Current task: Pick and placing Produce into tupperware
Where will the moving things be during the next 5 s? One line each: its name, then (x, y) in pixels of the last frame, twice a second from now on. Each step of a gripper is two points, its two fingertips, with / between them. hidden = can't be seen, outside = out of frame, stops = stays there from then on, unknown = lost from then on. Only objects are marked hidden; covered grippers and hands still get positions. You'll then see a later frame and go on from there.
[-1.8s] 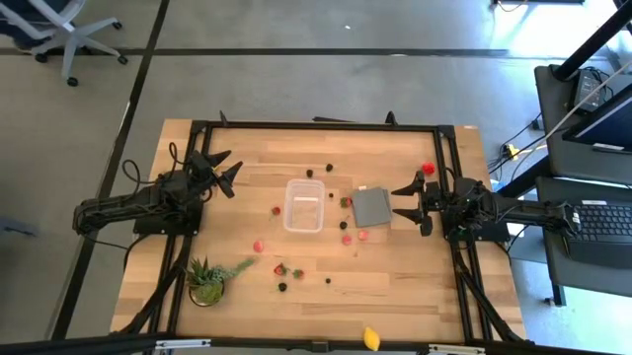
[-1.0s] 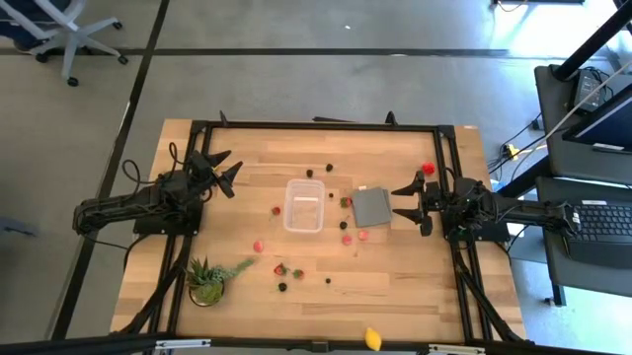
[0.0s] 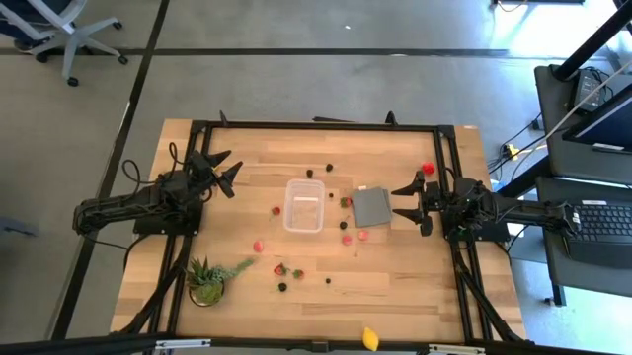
robot's right gripper: (392, 210)/(391, 194) (392, 210)/(391, 194) (392, 210)/(391, 194) (392, 210)/(391, 194) (392, 210)/(391, 194) (397, 200)/(394, 185) (395, 192)/(395, 175) (359, 190)/(359, 171) (341, 195)/(342, 178) (341, 204)/(342, 189) (345, 213)/(345, 198)

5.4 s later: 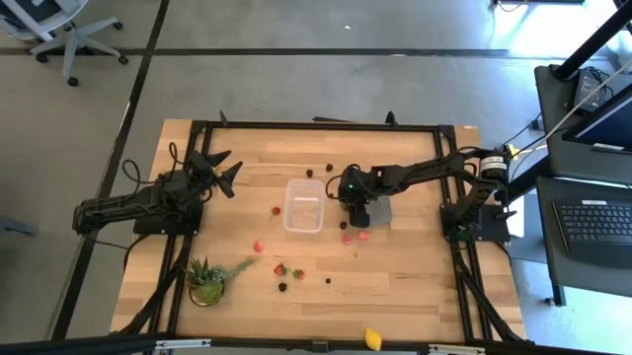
red strawberry: (346, 202) (334, 191) (316, 190) (307, 197) (300, 200) stops
robot's right gripper: (345, 210)/(345, 201) (339, 198)/(340, 191) (310, 182)/(311, 174) (307, 202)/(308, 193) (307, 202)/(308, 192) (326, 186)/(329, 177) (330, 193)/(332, 184) (328, 195)/(330, 186) (330, 200)/(332, 191) (330, 199)/(331, 194) (334, 197)/(334, 195)

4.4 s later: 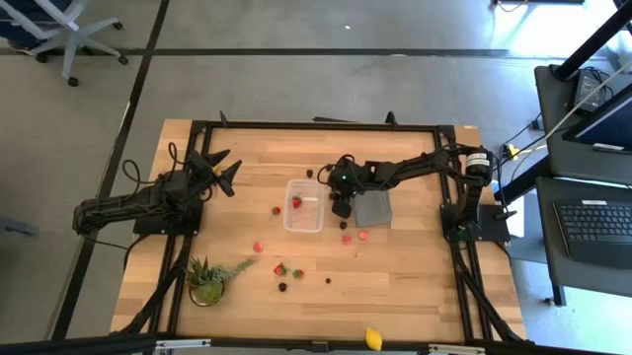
small dark blueberry: (331, 195) hidden hidden (305, 198) (305, 205) (305, 213) (305, 220) stops
robot's right gripper: (330, 199)/(331, 193) (332, 197)/(332, 195) (324, 176)/(324, 174) (310, 200)/(310, 199) (311, 204)/(312, 202) (302, 201)/(304, 192) (322, 200)/(326, 188) (338, 213)/(337, 200) (341, 225)/(339, 211) (342, 232)/(339, 219) (343, 233)/(340, 221)

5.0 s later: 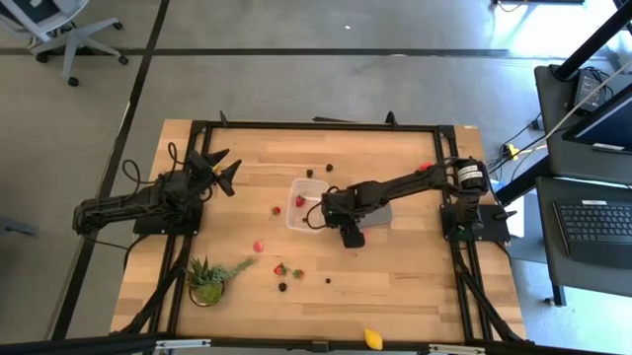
robot's right gripper: (343, 233)/(340, 221) (345, 228)/(344, 222) (342, 211)/(342, 205) (308, 198)/(309, 191) (311, 207)/(312, 196) (333, 203)/(335, 187) (347, 235)/(345, 219) (347, 250)/(345, 235) (347, 245)/(347, 236) (347, 220)/(347, 215) (307, 190)/(309, 186)

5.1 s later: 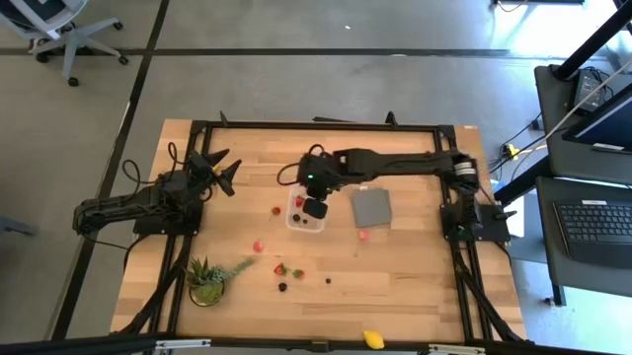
robot's right gripper: (307, 193)/(309, 189) (309, 202)/(309, 198) (307, 210)/(310, 199) (324, 205)/(327, 187) (354, 238)/(351, 220) (366, 246)/(363, 233) (364, 245)/(363, 237) (338, 217)/(338, 212) (306, 179)/(308, 174) (303, 197)/(304, 192) (307, 205)/(308, 200)

